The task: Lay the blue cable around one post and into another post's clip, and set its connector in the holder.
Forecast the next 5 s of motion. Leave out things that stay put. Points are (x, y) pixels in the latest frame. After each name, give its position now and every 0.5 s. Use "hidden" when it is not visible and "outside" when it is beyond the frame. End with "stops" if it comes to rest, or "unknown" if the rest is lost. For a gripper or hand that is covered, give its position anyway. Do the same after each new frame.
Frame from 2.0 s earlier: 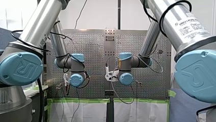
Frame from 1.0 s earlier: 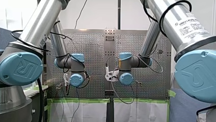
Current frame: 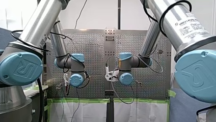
thin blue cable: (80, 91) (81, 91) (81, 91) (81, 91) (80, 91) (80, 91) (78, 91) (76, 91) (76, 91) (76, 87) (76, 83)
robot's left gripper: (85, 74) (85, 74) (85, 74) (85, 74) (85, 74) (85, 74) (85, 74) (79, 76) (78, 78) (78, 71) (77, 61)
robot's right gripper: (117, 72) (117, 72) (117, 72) (117, 72) (117, 72) (117, 72) (117, 72) (113, 75) (113, 78) (110, 70) (107, 56)

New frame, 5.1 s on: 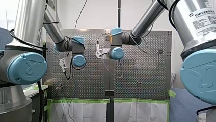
thin blue cable: (76, 82) (76, 74) (75, 68) (72, 64) (68, 61) (66, 62) (66, 63) (65, 62) (65, 62) (65, 63) (65, 64)
robot's left gripper: (77, 59) (75, 47) (71, 34) (67, 21) (62, 19) (61, 26) (61, 26) (63, 27) (61, 29) (58, 31) (58, 35)
robot's right gripper: (106, 53) (105, 35) (103, 30) (100, 31) (97, 30) (94, 30) (93, 32) (92, 31) (92, 24) (92, 24) (92, 30)

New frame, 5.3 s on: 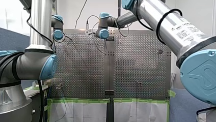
thin blue cable: (65, 65) (65, 67) (65, 67) (66, 68) (67, 67) (69, 66) (70, 65) (71, 64) (74, 63) (77, 62) (80, 61)
robot's left gripper: (58, 37) (58, 40) (60, 41) (58, 45) (62, 46) (63, 48) (63, 48) (64, 48) stops
robot's right gripper: (93, 32) (94, 37) (95, 40) (100, 43) (105, 41) (112, 44) (117, 48) (121, 53) (130, 62) (143, 66) (151, 70)

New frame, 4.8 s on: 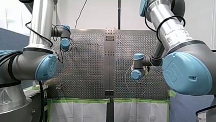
thin blue cable: (79, 61) (81, 61) (84, 62) (86, 63) (88, 63) (88, 64) (88, 66) (87, 67) stops
robot's left gripper: (66, 48) (66, 48) (66, 48) (67, 48) (68, 48) (68, 48) (68, 48) (68, 48) (68, 48) (66, 48) (59, 49)
robot's right gripper: (148, 68) (154, 73) (156, 87) (160, 92) (165, 87) (165, 86) (160, 90) (159, 90) (155, 90) (152, 90) (149, 90)

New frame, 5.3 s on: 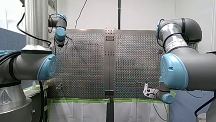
robot's left gripper: (60, 45) (59, 31) (60, 17) (65, 19) (65, 22) (64, 25) (61, 26) (60, 26) (60, 26) (61, 26) (65, 27)

